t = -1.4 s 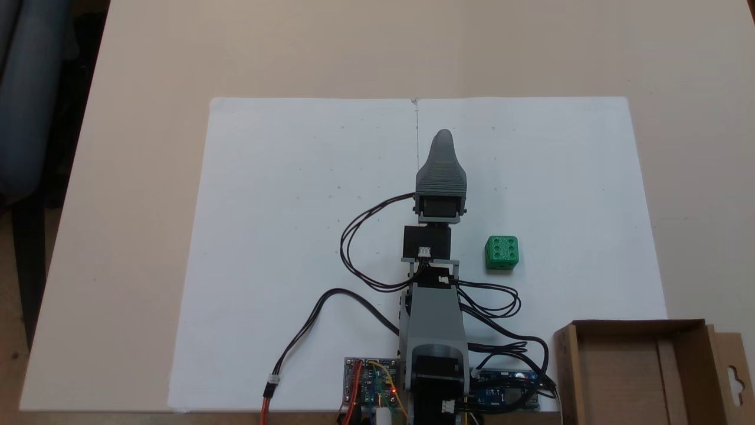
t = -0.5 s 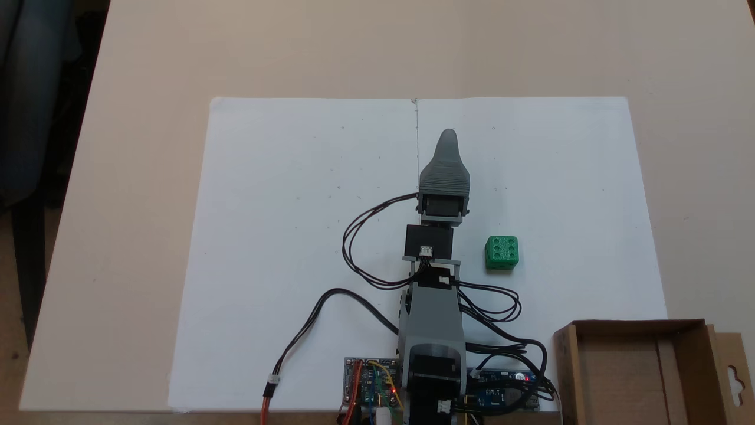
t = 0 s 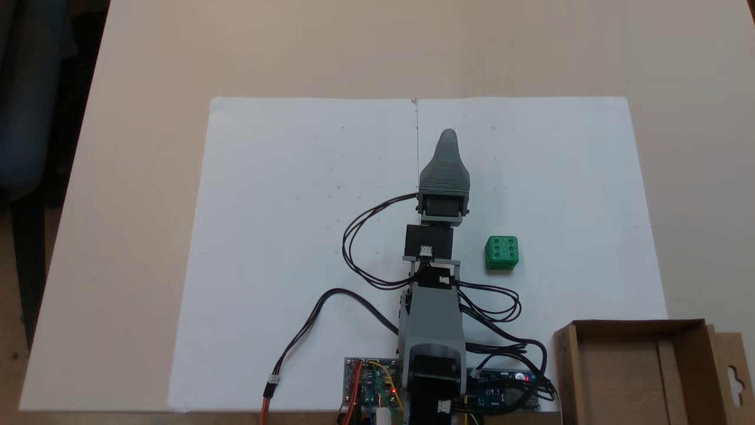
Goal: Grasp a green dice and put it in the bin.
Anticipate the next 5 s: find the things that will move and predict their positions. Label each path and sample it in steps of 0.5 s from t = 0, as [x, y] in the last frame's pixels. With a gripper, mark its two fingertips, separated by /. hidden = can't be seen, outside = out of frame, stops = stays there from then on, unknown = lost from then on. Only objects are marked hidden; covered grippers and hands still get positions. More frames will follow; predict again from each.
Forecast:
gripper: [445, 137]/[441, 140] [432, 132]/[427, 142] [427, 99]/[424, 132] [434, 111]/[430, 154] [449, 147]/[446, 190] [486, 138]/[481, 183] [500, 140]/[497, 187] [491, 162]/[489, 208] [490, 183]/[492, 230] [494, 207]/[497, 253] [506, 198]/[509, 243]

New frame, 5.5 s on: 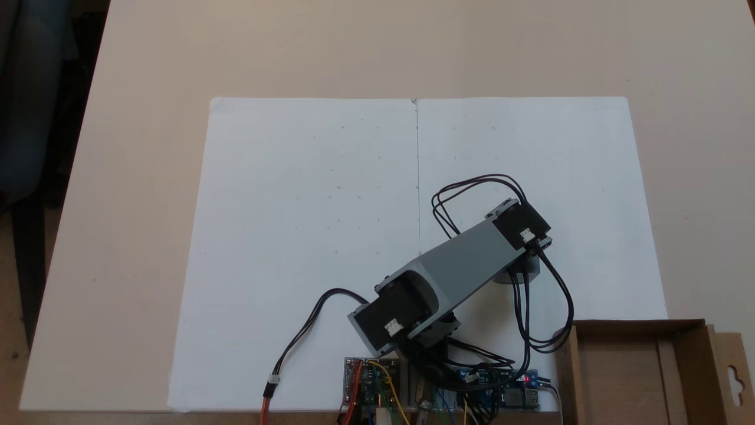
gripper: [516, 198]/[522, 243] [513, 200]/[519, 244] [503, 199]/[512, 243] [505, 194]/[511, 238] [511, 191]/[514, 235] [506, 197]/[509, 241] stops

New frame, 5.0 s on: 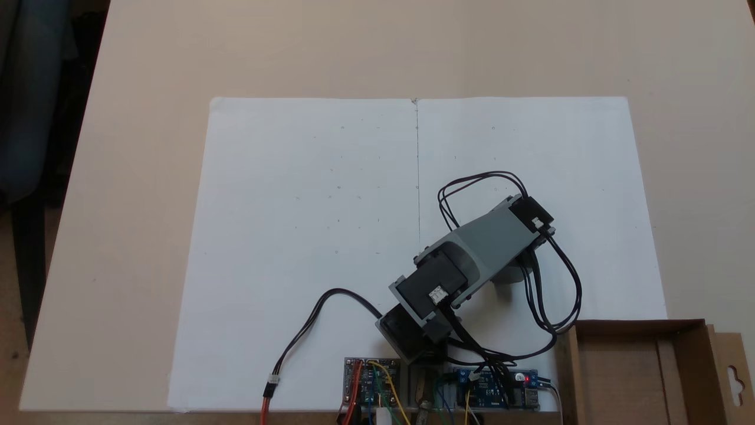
gripper: [507, 208]/[509, 246] [511, 209]/[512, 247] [515, 229]/[515, 249] [533, 190]/[524, 210] [642, 203]/[618, 215] [725, 320]/[694, 319] [720, 381]/[685, 375] outside/[728, 296] [614, 19]/[585, 66] [416, 16]/[416, 66] [411, 87]/[412, 128]

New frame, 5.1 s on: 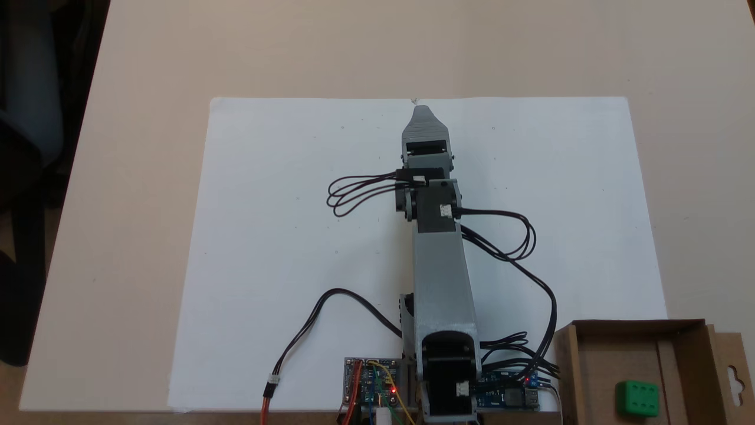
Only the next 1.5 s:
gripper: [412, 84]/[412, 124] [422, 115]/[421, 148] [424, 135]/[421, 161] [429, 132]/[425, 144]

